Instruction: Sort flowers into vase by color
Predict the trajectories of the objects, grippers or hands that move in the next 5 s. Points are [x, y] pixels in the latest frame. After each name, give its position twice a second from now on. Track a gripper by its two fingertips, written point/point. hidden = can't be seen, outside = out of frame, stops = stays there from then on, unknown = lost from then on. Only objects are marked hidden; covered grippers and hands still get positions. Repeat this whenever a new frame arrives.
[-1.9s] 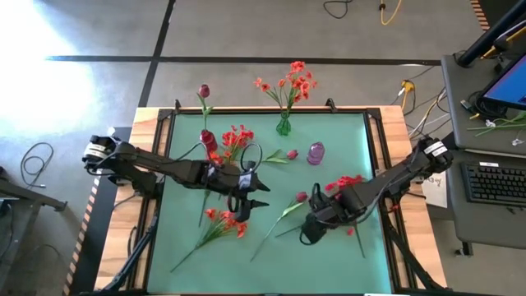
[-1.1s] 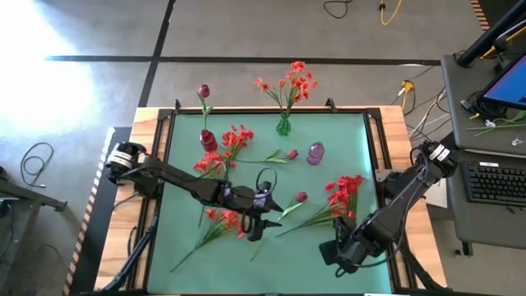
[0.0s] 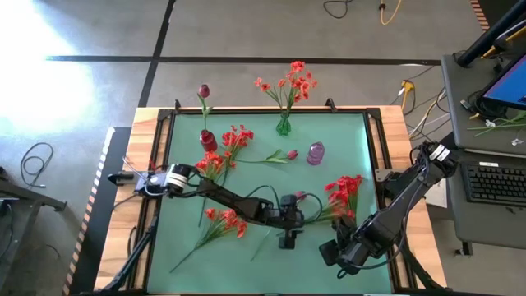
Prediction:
red flower bunch: [328, 213] [330, 225] [330, 234] [323, 231] [311, 194] [291, 146] [294, 148] [298, 150] [300, 151] [303, 151] [310, 152]
purple tulip: [282, 217] [278, 215] [274, 213] stops
robot's left gripper: [304, 218]/[303, 229] [303, 220]/[303, 226] [298, 222]/[298, 222] [290, 216]/[290, 216] [271, 186]/[271, 186] [257, 153]/[257, 153] [257, 156]/[257, 156] [269, 164]/[269, 164] [273, 165]/[273, 165] [277, 166]/[277, 166] [286, 168]/[286, 168]
robot's right gripper: [333, 250]/[342, 246] [332, 249]/[340, 244] [330, 250]/[338, 243] [317, 235]/[321, 224] [318, 190]/[324, 178] [315, 160]/[322, 149] [307, 174]/[313, 163] [290, 186]/[293, 174] [285, 177]/[288, 162] [284, 176]/[288, 155] [284, 170]/[287, 155]

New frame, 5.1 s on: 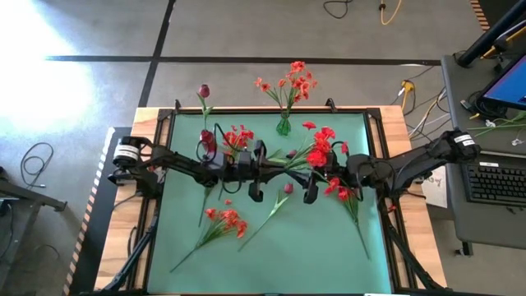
red flower bunch: [311, 152] [311, 154] [323, 136] [336, 119] [344, 114] [342, 116] [339, 117] [336, 117] [331, 120] [324, 125] [322, 126]
robot's left gripper: [286, 168]/[286, 168] [286, 169]/[286, 175] [285, 174]/[283, 186] [270, 181]/[270, 192] [269, 180]/[269, 191] [269, 180]/[269, 191] [269, 180]/[269, 191] [269, 180]/[269, 191] [269, 180]/[269, 191] [269, 180]/[269, 191] [257, 187]/[258, 196]
robot's right gripper: [284, 168]/[287, 157] [285, 165]/[285, 164] [296, 155]/[296, 154] [320, 126]/[321, 125] [325, 126]/[327, 125] [327, 127]/[328, 126] [326, 126]/[327, 125] [322, 128]/[323, 127] [322, 128]/[323, 127] [321, 133]/[329, 127] [320, 145]/[331, 135]

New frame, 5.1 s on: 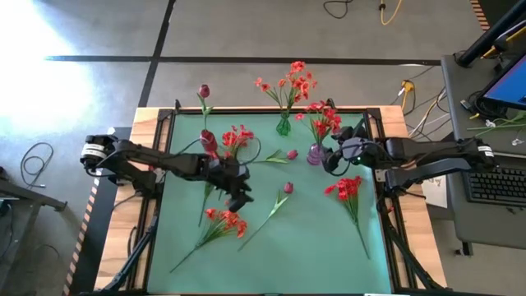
purple tulip: [272, 211] [272, 211] [272, 211] [272, 211] [271, 210] [272, 207] [269, 193] [254, 162] [234, 132] [214, 103] [205, 101]
robot's left gripper: [251, 192]/[253, 201] [229, 217]/[231, 226] [266, 204]/[268, 215] [276, 206]/[278, 217] [272, 201]/[276, 210] [273, 207]/[273, 207] [275, 199]/[275, 199] [249, 151]/[249, 151] [229, 116]/[229, 116] [215, 99]/[215, 99] [211, 103]/[211, 103]
robot's right gripper: [320, 147]/[331, 137] [326, 154]/[336, 145] stops

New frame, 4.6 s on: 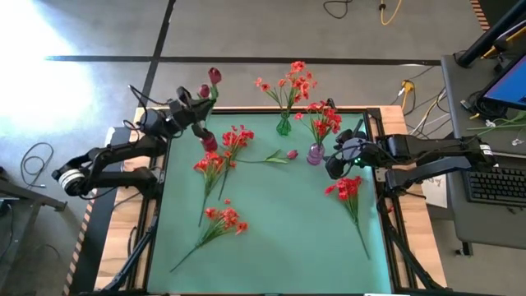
purple tulip: [210, 97] [204, 102] [203, 103] [205, 101] [203, 99] [204, 99] [206, 102] [208, 110] [210, 118] [211, 121] [212, 123]
robot's left gripper: [215, 99]/[215, 99] [208, 104]/[208, 104] [207, 107]/[207, 107] [207, 102]/[207, 102] [206, 102]/[206, 102] [206, 101]/[206, 101] [209, 103]/[209, 103] [209, 103]/[210, 104] [205, 104]/[207, 108] [200, 108]/[204, 116] [207, 126]/[207, 136]

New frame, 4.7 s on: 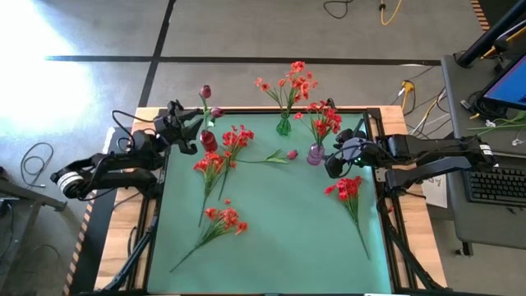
robot's left gripper: [200, 110]/[203, 118] [210, 137]/[209, 148] [219, 162]/[215, 173] [229, 173]/[225, 183] [238, 180]/[237, 189] [245, 187]/[244, 196] [244, 196]/[243, 205] [244, 196]/[243, 205] [240, 201]/[240, 209] [241, 197]/[241, 205] [242, 196]/[242, 204]
robot's right gripper: [323, 156]/[333, 147] [323, 156]/[333, 146] [330, 166]/[339, 157] [341, 184]/[351, 177] [344, 206]/[355, 197] [344, 214]/[354, 203] [344, 216]/[356, 204] [349, 219]/[362, 208] [350, 223]/[363, 213] [350, 220]/[363, 211] [350, 219]/[358, 213]

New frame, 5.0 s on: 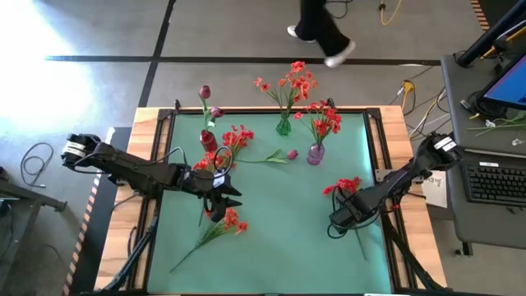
red flower bunch: [348, 203] [340, 207] [332, 210] [310, 206] [301, 173] [330, 133] [342, 129] [341, 134] [343, 121] [350, 113] [353, 113]
robot's left gripper: [242, 196]/[242, 204] [242, 196]/[242, 204] [242, 193]/[242, 201] [242, 193]/[243, 201] [244, 190]/[245, 198] [247, 189]/[247, 198] [247, 188]/[247, 196] stops
robot's right gripper: [350, 219]/[358, 213] [352, 217]/[352, 216] [348, 217]/[348, 216] [321, 230]/[321, 229] [281, 189]/[281, 188] [307, 144]/[307, 142] [314, 141]/[314, 140] [314, 142]/[315, 141] [321, 138]/[321, 137] [338, 125]/[339, 125] [342, 121]/[343, 121]

